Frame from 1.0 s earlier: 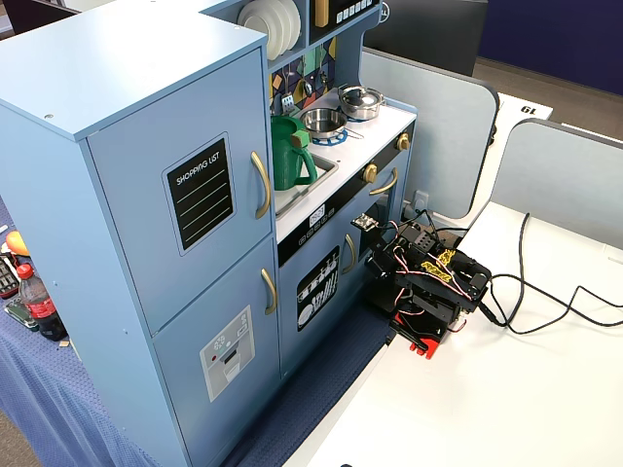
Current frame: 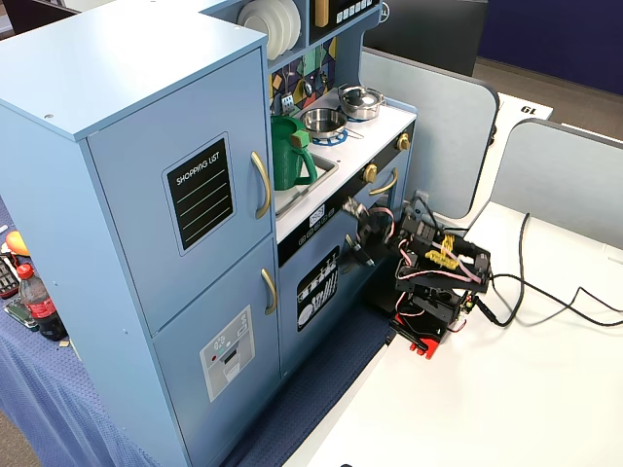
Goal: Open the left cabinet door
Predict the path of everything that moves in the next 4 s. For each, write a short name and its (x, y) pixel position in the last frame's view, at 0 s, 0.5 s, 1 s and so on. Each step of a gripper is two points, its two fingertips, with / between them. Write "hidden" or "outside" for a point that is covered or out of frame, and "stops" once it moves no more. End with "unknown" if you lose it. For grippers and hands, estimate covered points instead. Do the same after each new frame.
blue cabinet door with shopping list: (193, 189) (193, 189) (193, 189) (206, 194) (211, 196) (217, 205) (234, 230) stops
black robot gripper: (342, 273)/(340, 261) (278, 221)/(279, 203) (257, 208)/(258, 189) (297, 217)/(293, 199) (306, 205)/(303, 192) (297, 205)/(297, 194) (317, 226)/(317, 217) (358, 278)/(360, 272) (366, 286)/(370, 282)

